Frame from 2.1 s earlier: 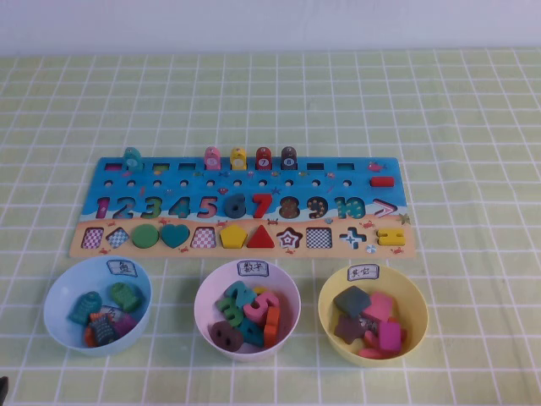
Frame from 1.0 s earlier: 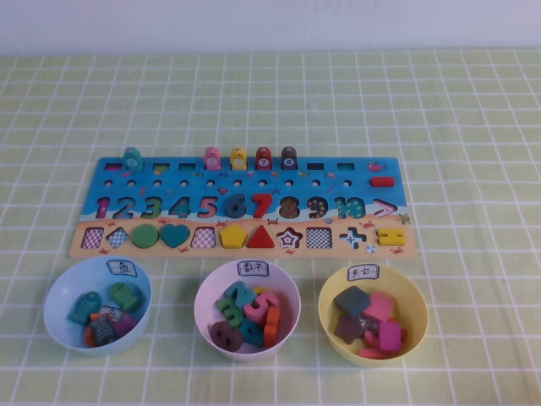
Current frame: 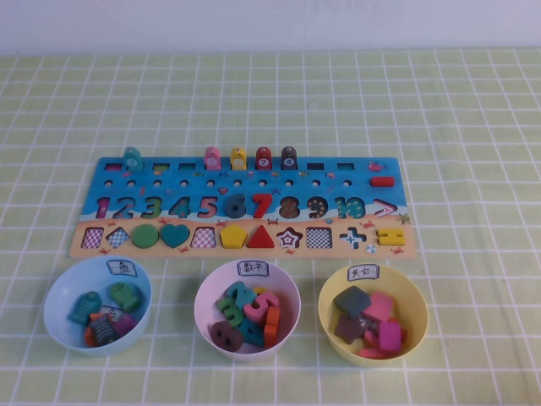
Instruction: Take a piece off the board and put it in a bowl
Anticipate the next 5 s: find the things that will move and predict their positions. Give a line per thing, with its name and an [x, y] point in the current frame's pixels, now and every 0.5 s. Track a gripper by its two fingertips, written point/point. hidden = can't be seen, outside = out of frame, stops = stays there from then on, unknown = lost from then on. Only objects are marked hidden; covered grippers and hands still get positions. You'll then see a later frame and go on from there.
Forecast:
robot's left gripper: outside outside outside [108, 86]/[108, 86] [115, 126]/[143, 135] [84, 140]/[121, 140] [94, 98]/[129, 98] [106, 134]/[138, 134] [114, 160]/[144, 160] [118, 166]/[147, 166] [127, 162]/[140, 162]

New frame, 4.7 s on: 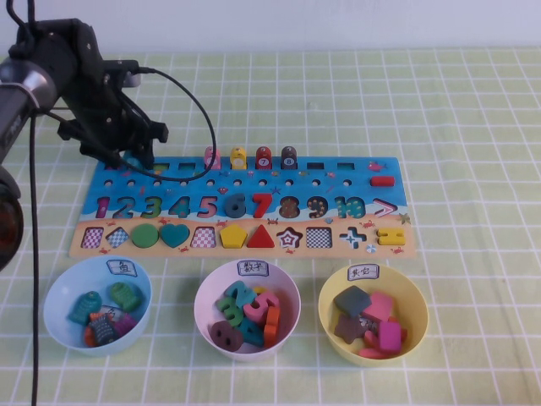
teal wooden fish piece: [132, 158] [131, 151] [124, 130] hidden hidden hidden hidden hidden hidden [108, 308] [108, 308]
robot's left gripper: [120, 163]/[147, 163] [127, 161]/[140, 161] [122, 141]/[135, 141] [89, 90]/[104, 93] [37, 209]/[55, 214] [35, 259]/[53, 263] [91, 290]/[106, 293] [105, 297]/[119, 301] [96, 286]/[129, 295] [65, 264]/[66, 264] [15, 330]/[15, 330]

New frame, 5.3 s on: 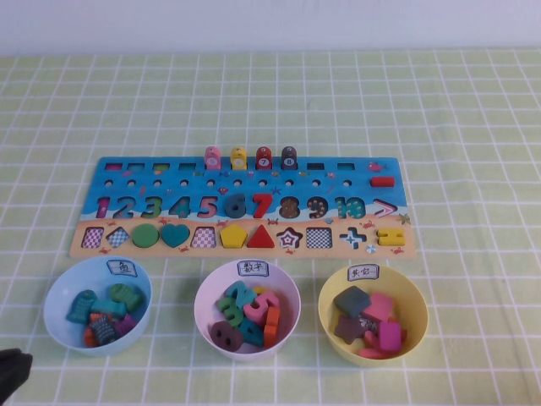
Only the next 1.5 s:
robot's left gripper: [9, 363]/[10, 363] [48, 366]/[48, 366] [1, 371]/[1, 371] [2, 389]/[3, 389]

